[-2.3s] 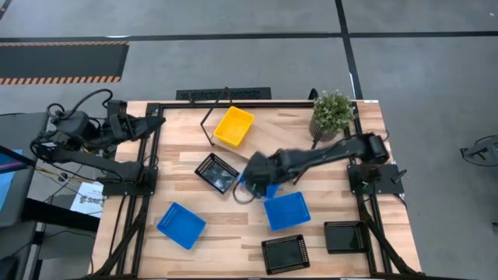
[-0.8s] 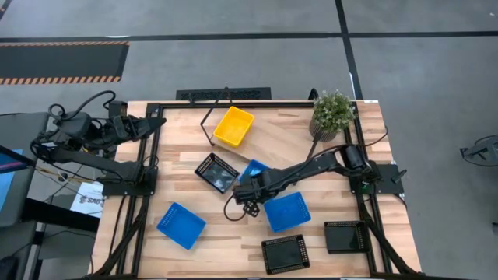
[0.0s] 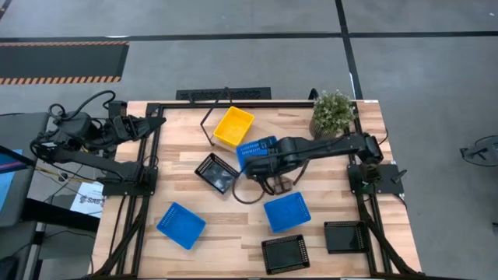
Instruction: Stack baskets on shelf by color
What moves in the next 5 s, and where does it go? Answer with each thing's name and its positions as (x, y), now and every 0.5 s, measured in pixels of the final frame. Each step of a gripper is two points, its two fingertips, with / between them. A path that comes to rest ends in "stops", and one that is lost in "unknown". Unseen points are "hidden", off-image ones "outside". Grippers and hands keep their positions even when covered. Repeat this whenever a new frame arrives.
blue plastic basket: (259, 154) (262, 144) (262, 145) (261, 147) (261, 148) (261, 147) (259, 146) stops
robot's left gripper: (166, 119)/(163, 119) (167, 122)/(165, 121) (166, 119)/(165, 118) (166, 119)/(165, 118) (166, 120)/(165, 119) (167, 121)/(165, 120) (167, 122)/(165, 122) (167, 122)/(165, 122) (168, 126)/(168, 127) stops
robot's right gripper: (272, 164)/(272, 164) (274, 151)/(274, 150) (278, 153)/(276, 152) (279, 153)/(275, 148) (273, 160)/(277, 151) (273, 171)/(278, 165) (272, 155)/(277, 150) (274, 145)/(279, 141) (243, 165)/(246, 162) (249, 160)/(251, 159) (252, 163)/(253, 162)

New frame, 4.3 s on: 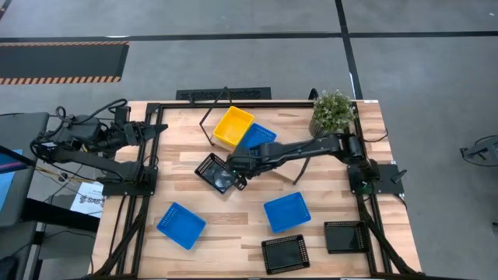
blue plastic basket: (287, 212) (287, 212) (287, 212) (287, 212) (286, 212) (283, 213) (267, 203) (251, 166) (258, 135) stops
robot's right gripper: (246, 168)/(248, 166) (252, 156)/(253, 156) (266, 196)/(270, 193) (297, 216)/(309, 211) (299, 209)/(309, 204) (300, 206)/(302, 205) (285, 202)/(285, 201) (264, 134)/(264, 134) (265, 121)/(265, 120) (262, 127)/(262, 126) (265, 126)/(265, 125)

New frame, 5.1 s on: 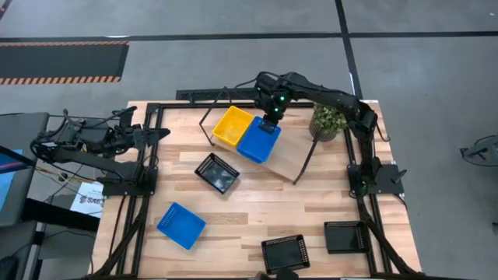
black plastic basket: (285, 254) (285, 254) (285, 254) (285, 254) (285, 254) (285, 254) (285, 254) (284, 256) (279, 254) (278, 214) (288, 149)
robot's left gripper: (168, 130)/(170, 132) (168, 130)/(170, 131) (168, 130)/(170, 131) (168, 130)/(170, 131) (169, 133)/(171, 135) (170, 158)/(172, 162) (178, 163)/(181, 169) (179, 163)/(182, 168) (179, 161)/(182, 167) stops
robot's right gripper: (266, 127)/(266, 126) (267, 129)/(268, 127) (266, 129)/(268, 127) (264, 130)/(267, 125) (280, 152)/(283, 147) (275, 225)/(278, 216) (296, 256)/(308, 247) (299, 259)/(309, 253) (299, 253)/(299, 252) (287, 191)/(287, 190) (300, 135)/(300, 135)

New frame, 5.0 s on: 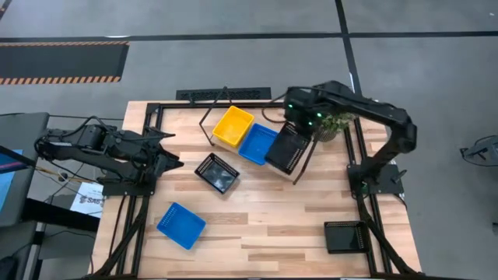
black plastic basket: (346, 237) (346, 237) (346, 237) (346, 237) (346, 237) (346, 237) (346, 237) (346, 237) (345, 237) (318, 240) (318, 240)
robot's right gripper: (300, 135)/(300, 135) (296, 133)/(296, 133) (298, 141)/(299, 140) (299, 143)/(300, 142) (297, 144)/(299, 141) (294, 134)/(299, 127) (322, 179)/(328, 171) (335, 231)/(343, 224) (320, 248)/(327, 241) (291, 249)/(295, 242) (333, 239)/(345, 235)

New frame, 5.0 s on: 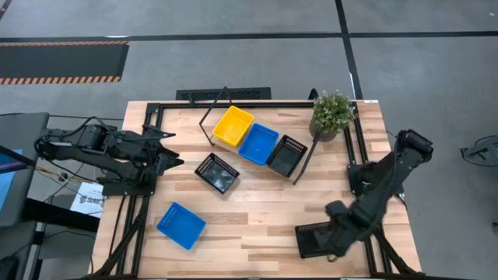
black plastic basket: (318, 240) (318, 240) (306, 220) (290, 196) (278, 172) (282, 148) (282, 142) (285, 147) stops
robot's right gripper: (333, 239)/(345, 235) (334, 241)/(347, 237) (334, 238)/(338, 237) (316, 234)/(316, 234) (295, 148)/(295, 148) (294, 128)/(295, 127) (291, 129)/(291, 129) (295, 135)/(296, 134) (296, 134)/(296, 133) (297, 133)/(297, 132) (303, 137)/(304, 136)

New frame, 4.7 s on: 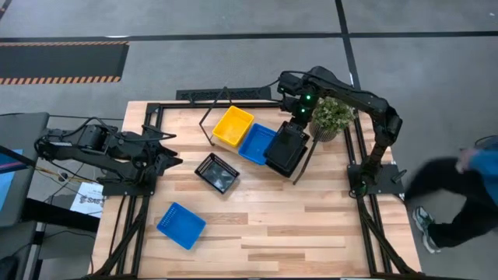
black plastic basket: (286, 145) (288, 149) (289, 153) stops
black plastic basket: (217, 173) (217, 173) (217, 173) (217, 173) (217, 173) (217, 173) (224, 177) (232, 182) (236, 185) (240, 187) (240, 187)
robot's left gripper: (177, 154)/(182, 161) (177, 154)/(182, 161) (177, 154)/(182, 161) (177, 154)/(182, 161) (176, 155)/(181, 161) (184, 152)/(193, 159) (198, 157)/(206, 164) (216, 186)/(222, 189) (217, 206)/(221, 208) (207, 189)/(206, 190) (197, 175)/(192, 176)
robot's right gripper: (297, 132)/(298, 132) (304, 137)/(305, 136) (299, 139)/(300, 138) (299, 140)/(301, 138) (295, 141)/(300, 136) (295, 161)/(299, 154) (299, 198)/(304, 188) (290, 216)/(296, 207) (254, 207)/(263, 203) (248, 192)/(257, 190) (254, 192)/(263, 190)

